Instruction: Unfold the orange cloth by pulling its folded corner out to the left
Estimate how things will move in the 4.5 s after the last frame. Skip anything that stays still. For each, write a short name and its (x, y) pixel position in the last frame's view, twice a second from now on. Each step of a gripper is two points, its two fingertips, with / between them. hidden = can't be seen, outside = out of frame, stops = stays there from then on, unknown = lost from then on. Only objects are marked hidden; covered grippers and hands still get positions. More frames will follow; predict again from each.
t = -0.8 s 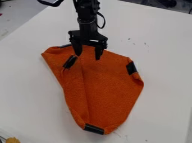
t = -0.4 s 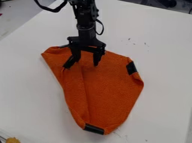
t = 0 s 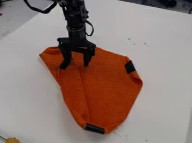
orange cloth with black taped corners: (94, 82) (94, 82) (94, 82) (94, 82) (94, 82) (93, 83) (88, 85) (79, 89) (74, 91) (73, 91)
black robot gripper: (68, 62)/(86, 66) (57, 60)/(77, 63) (53, 61)/(71, 64) (58, 65)/(70, 67) (62, 67)/(70, 68) (62, 63)/(67, 64) (48, 61)/(52, 62) (23, 79)/(27, 79) (5, 100)/(14, 99) (0, 97)/(14, 96)

